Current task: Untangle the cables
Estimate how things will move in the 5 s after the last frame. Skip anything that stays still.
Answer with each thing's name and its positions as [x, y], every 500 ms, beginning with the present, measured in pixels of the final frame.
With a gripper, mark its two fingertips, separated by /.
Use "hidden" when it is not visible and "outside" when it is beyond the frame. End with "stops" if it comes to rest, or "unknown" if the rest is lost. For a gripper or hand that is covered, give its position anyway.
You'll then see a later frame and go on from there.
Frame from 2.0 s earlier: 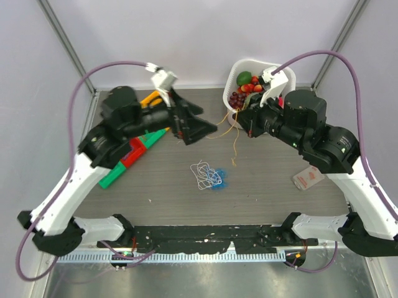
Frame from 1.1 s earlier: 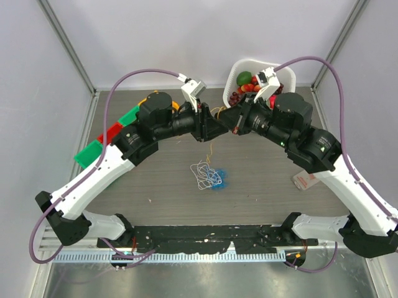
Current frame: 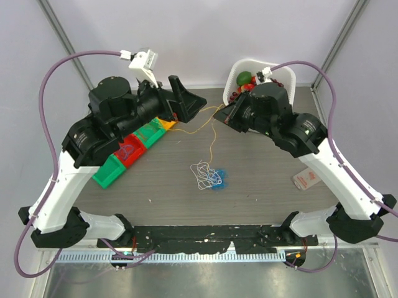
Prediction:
yellow cable: [204, 127] [209, 130] [209, 138] [209, 139] [196, 132] [167, 117] [160, 111] [163, 107] [168, 105] [166, 112] [166, 114]
robot's left gripper: [183, 96]/[206, 100] [198, 111]/[218, 122] [212, 124]/[223, 134] [216, 122]/[217, 122] [190, 112]/[190, 112] [159, 94]/[159, 93] [157, 94]/[157, 94] [164, 73]/[164, 73] [167, 90]/[167, 90] [155, 100]/[155, 100] [154, 97]/[154, 97]
robot's right gripper: [215, 115]/[215, 115] [218, 119]/[218, 119] [217, 117]/[218, 117] [215, 116]/[216, 116] [235, 117]/[247, 129] [248, 120]/[263, 128] [253, 120]/[269, 127] [253, 121]/[269, 129] stops

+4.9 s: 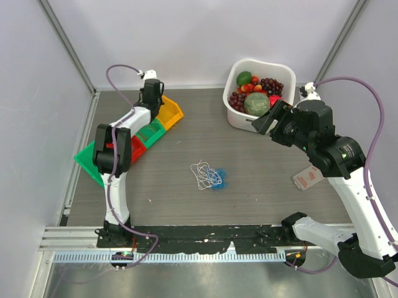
robot's left gripper: [154, 99]/[154, 99] [152, 103]/[152, 103] [156, 112]/[156, 112] [151, 111]/[161, 109] [149, 101]/[163, 97] [173, 124]/[187, 124] [174, 126]/[182, 126] [176, 122]/[176, 122] [167, 113]/[167, 113] [157, 109]/[167, 109] [171, 131]/[182, 130]
robot's right gripper: [254, 122]/[270, 130] [254, 124]/[270, 132] [252, 124]/[269, 132] [252, 124]/[268, 132] [250, 127]/[266, 134] [248, 132]/[264, 138] [250, 132]/[265, 139] [249, 133]/[265, 139] [249, 133]/[265, 139] [249, 133]/[265, 139] [231, 151]/[245, 155]

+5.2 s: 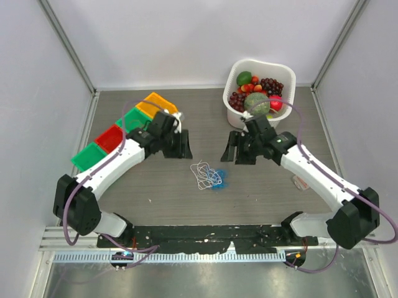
long white cable: [205, 174] [205, 175] [206, 176] [206, 177] [201, 177] [197, 166] [202, 137] [198, 153] [195, 158] [194, 154] [202, 147]
short white cable: [210, 179] [210, 179] [210, 179] [210, 180] [203, 184] [196, 178] [201, 148] [199, 159] [196, 163] [196, 160] [202, 153]
blue cable: [217, 179] [217, 179] [218, 180] [218, 180] [212, 187] [199, 186] [197, 155] [196, 164] [195, 168] [196, 167] [200, 160]
robot's left gripper: [181, 156]/[191, 156] [199, 172]/[208, 174] [205, 180]/[213, 186] [206, 184]/[207, 185] [211, 170]/[211, 170] [205, 140]/[205, 140] [203, 109]/[203, 109] [204, 165]/[206, 165] [183, 163]/[195, 162] [173, 174]/[190, 170] [179, 174]/[196, 169]
robot's right gripper: [222, 160]/[235, 162] [209, 183]/[220, 182] [222, 177]/[232, 177] [222, 180]/[232, 181] [213, 179]/[224, 180] [211, 180]/[216, 181] [214, 167]/[226, 168] [218, 172]/[230, 173] [215, 160]/[227, 164] [199, 154]/[211, 152] [208, 148]/[208, 148]

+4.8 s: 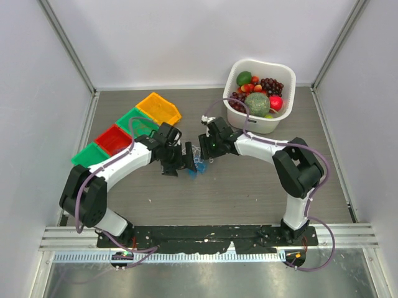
long white cable: [195, 154] [209, 140] [209, 116] [211, 123] [205, 151] [201, 153] [198, 146] [142, 141] [76, 139] [85, 156] [89, 154]
short white cable: [197, 160] [206, 147] [193, 173] [188, 183] stops
blue cable: [197, 168] [205, 152] [193, 167] [189, 173] stops
robot's left gripper: [178, 175]/[196, 170] [181, 167]/[194, 163] [183, 167]/[183, 167] [170, 154]/[187, 152] [178, 127]/[193, 138] [208, 140]/[216, 155] [213, 128]/[213, 128] [154, 117]/[154, 117] [87, 125]/[88, 125] [85, 125]/[85, 124] [87, 117]/[87, 117]
robot's right gripper: [202, 157]/[210, 155] [213, 125]/[213, 125] [245, 55]/[245, 55] [219, 86]/[219, 86] [205, 125]/[205, 125] [202, 124]/[202, 125] [203, 118]/[204, 118] [214, 114]/[228, 119] [220, 123]/[234, 127] [229, 128]/[242, 132] [229, 124]/[242, 128]

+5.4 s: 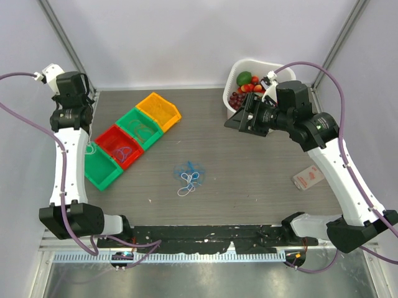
long white cable: [89, 139] [104, 150] [96, 150] [90, 146] [97, 163] [99, 168] [100, 168] [102, 169] [103, 172] [106, 174] [111, 177]
robot's left gripper: [79, 102]/[79, 102] [86, 128]/[86, 128] [75, 108]/[75, 108] [77, 119]/[78, 119] [88, 140]/[88, 140] [96, 156]/[96, 156] [92, 167]/[102, 155] [94, 149]/[103, 137] [172, 162]/[185, 159] [170, 169]/[183, 164] [117, 172]/[129, 164]
robot's right gripper: [226, 124]/[239, 128] [226, 125]/[239, 129] [226, 125]/[239, 129] [224, 126]/[237, 131] [224, 125]/[237, 130] [225, 125]/[238, 130] [223, 132]/[236, 136] [221, 139]/[233, 144] [206, 173]/[217, 174] [197, 179]/[208, 180] [203, 179]/[214, 178]

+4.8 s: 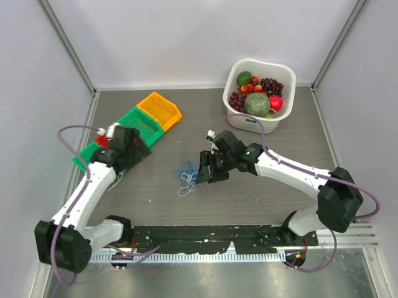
long white cable: [110, 178] [112, 176] [110, 173] [107, 169] [103, 164] [103, 162] [103, 161] [103, 161] hidden [101, 160] [101, 160]
short white cable: [188, 183] [188, 183] [188, 183] [188, 183] [188, 183] [188, 183] [188, 183] [188, 183] [195, 185] [199, 174] [206, 178]
blue cable: [190, 173] [190, 173] [190, 173] [190, 173] [190, 173] [190, 173] [190, 173] [190, 173] [198, 174] [203, 160] [211, 161]
robot's left gripper: [134, 165]/[149, 153] [114, 175]/[127, 169] [118, 171]/[119, 171] [92, 156]/[92, 156] [97, 155]/[97, 155] [88, 157]/[101, 142] [98, 143]/[114, 129] [170, 167]/[187, 163] [192, 178]/[193, 177] [201, 159]/[201, 159] [206, 155]/[206, 155]
robot's right gripper: [197, 181]/[208, 181] [208, 178]/[219, 176] [212, 176]/[223, 175] [221, 179]/[232, 179] [222, 179]/[233, 180] [220, 179]/[232, 179] [215, 175]/[228, 174] [213, 178]/[226, 178] [213, 177]/[226, 177] [209, 175]/[222, 175] [225, 171]/[226, 171]

